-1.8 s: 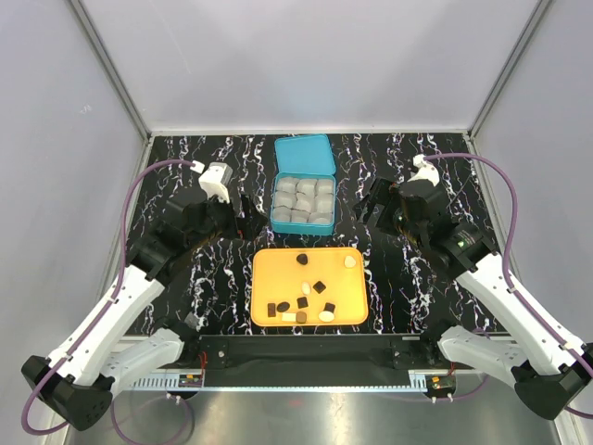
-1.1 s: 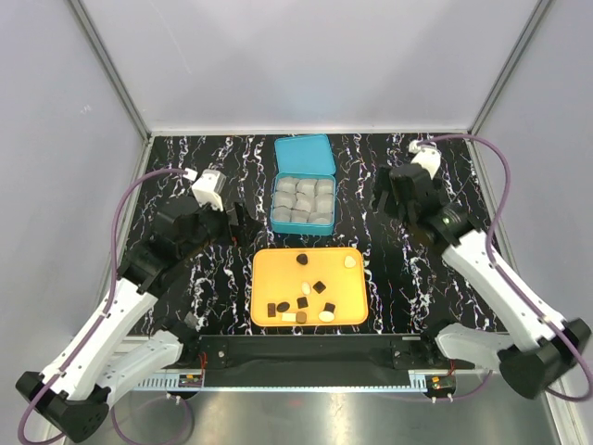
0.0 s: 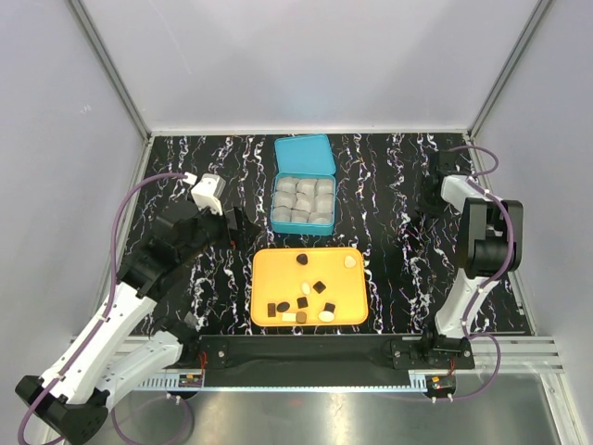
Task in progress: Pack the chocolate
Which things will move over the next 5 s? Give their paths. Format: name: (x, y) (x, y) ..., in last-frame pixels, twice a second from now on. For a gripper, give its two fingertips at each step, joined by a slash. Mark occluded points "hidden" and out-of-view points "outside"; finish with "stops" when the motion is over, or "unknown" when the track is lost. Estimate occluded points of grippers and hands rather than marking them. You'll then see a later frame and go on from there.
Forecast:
metal tongs: (435, 201) (413, 207) (389, 222) (389, 222) (389, 222) (389, 222) (389, 222) (389, 222) (393, 215) (393, 212) (385, 229)
robot's right gripper: (421, 214)/(427, 216) (397, 215)/(397, 215) (379, 233)/(379, 233) (372, 225)/(400, 230) (377, 220)/(405, 230) (377, 223)/(404, 230) (377, 223)/(404, 231) (379, 221)/(400, 227) (382, 221)/(399, 224) (383, 215)/(398, 218) (379, 228)/(391, 229)

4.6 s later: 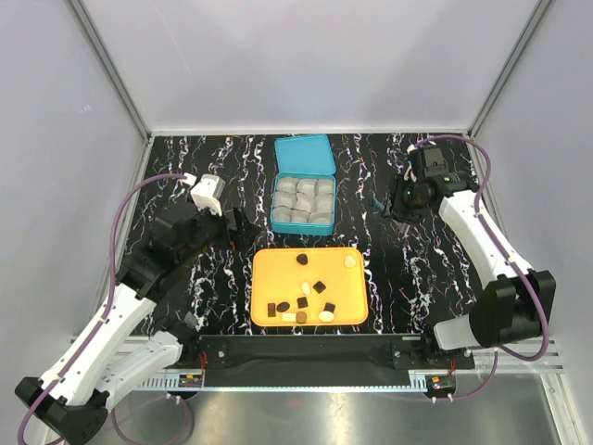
metal tongs: (393, 211) (382, 235) (370, 258) (369, 270) (369, 272) (368, 273) (367, 273) (367, 273) (354, 246) (340, 217) (336, 201)
robot's right gripper: (383, 216)/(397, 219) (372, 241)/(384, 242) (362, 267)/(374, 266) (365, 277)/(379, 276) (365, 279)/(380, 277) (365, 281)/(379, 279) (364, 282)/(378, 279) (364, 281)/(374, 279) (355, 249)/(364, 248) (334, 218)/(342, 215) (338, 203)/(346, 201)

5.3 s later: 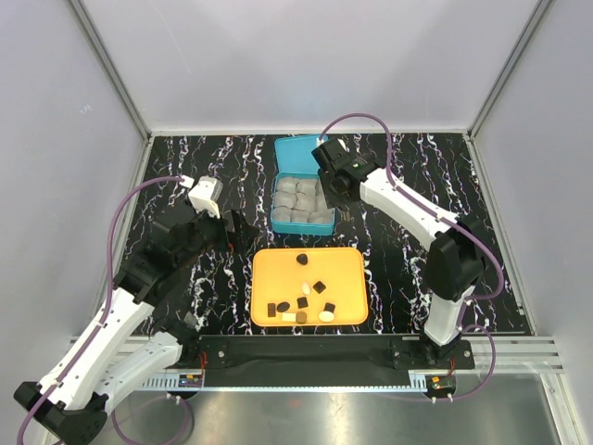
metal tongs: (336, 199) (335, 199) (329, 224) (324, 249) (324, 270) (323, 274) (321, 274) (320, 271) (326, 254) (331, 218) (319, 199)
dark round chocolate: (302, 259) (302, 259) (302, 259) (302, 259) (302, 259) (302, 259) (302, 259) (301, 255) (307, 236) (314, 201) hidden
robot's right gripper: (334, 203)/(344, 201) (332, 204)/(344, 200) (333, 207)/(346, 203) (319, 259)/(333, 253) (321, 279)/(334, 272) (319, 282)/(333, 276) (317, 282)/(330, 276) (318, 282)/(327, 277) (317, 265)/(325, 260) (334, 218)/(343, 215) (318, 205)/(326, 202)

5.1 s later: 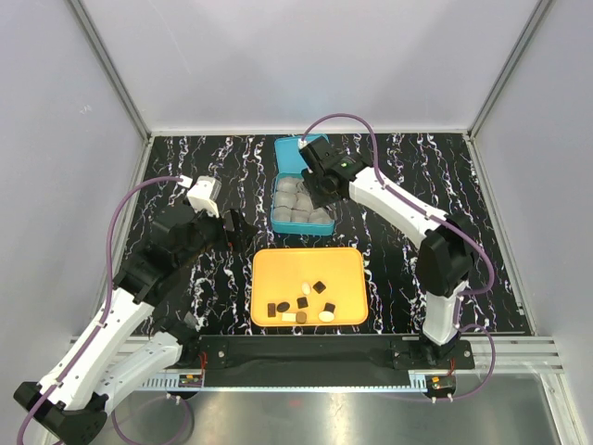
metal tongs: (319, 197) (320, 197) (320, 195) (327, 216) (338, 272) (342, 291) (345, 297) (344, 298) (344, 295) (334, 278) (319, 232)
dark square chocolate: (319, 286) (319, 286) (319, 286) (319, 286) (319, 286) (319, 286) (320, 286) (320, 285) (321, 282) (313, 265) (301, 218)
robot's right gripper: (318, 204)/(326, 201) (320, 203)/(329, 200) (318, 202)/(330, 198) (333, 214)/(344, 209) (336, 279)/(348, 272) (340, 302)/(353, 294) (345, 306)/(357, 298) (342, 306)/(353, 298) (343, 304)/(353, 298) (333, 288)/(342, 282) (325, 235)/(333, 232)

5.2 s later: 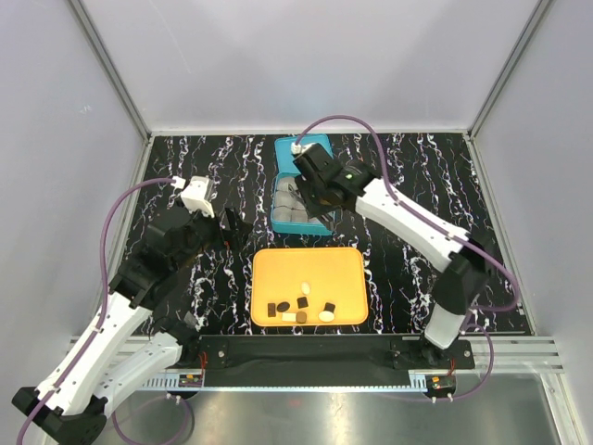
metal tongs: (311, 206) (302, 192) (300, 193) (300, 191) (316, 232) (329, 270) (324, 290) (326, 302) (325, 304) (323, 299) (322, 278)
dark square chocolate: (296, 191) (288, 181) hidden hidden hidden (292, 190) stops
white oval chocolate: (306, 288) (306, 288) (306, 288) (306, 288) (306, 288) (306, 288) (306, 288) (306, 288) (306, 288) (305, 284) (304, 262)
robot's right gripper: (310, 211)/(318, 208) (301, 197)/(308, 194) (298, 199)/(307, 195) (297, 198)/(309, 193) (324, 225)/(335, 219) (326, 282)/(339, 275) (319, 300)/(332, 294) (322, 310)/(336, 304) (322, 310)/(333, 306) (321, 306)/(329, 302) (319, 284)/(327, 281)

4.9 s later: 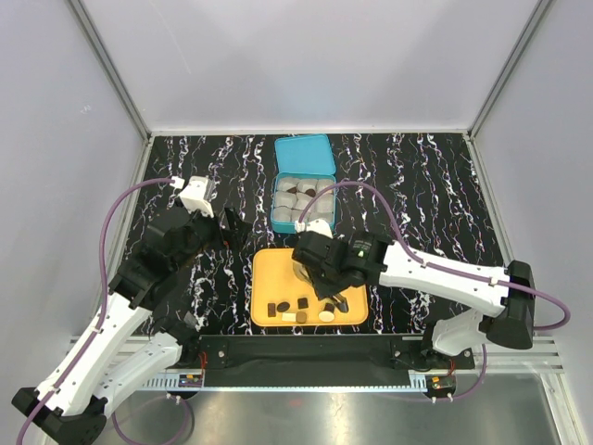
metal tongs: (321, 286) (321, 232) (305, 203) (301, 205) (304, 205) (324, 230) (325, 288) (326, 301) (325, 309) (325, 308) (325, 303)
white oval chocolate: (302, 270) (304, 217) (289, 192) (285, 198) (282, 203) stops
robot's right gripper: (319, 291)/(327, 287) (322, 229)/(330, 227) (302, 211)/(309, 208) (299, 213)/(309, 210) (298, 210)/(309, 205) (321, 243)/(332, 237) (323, 299)/(334, 291) (323, 310)/(335, 303) (320, 317)/(333, 309) (324, 318)/(334, 312) (319, 302)/(327, 298)

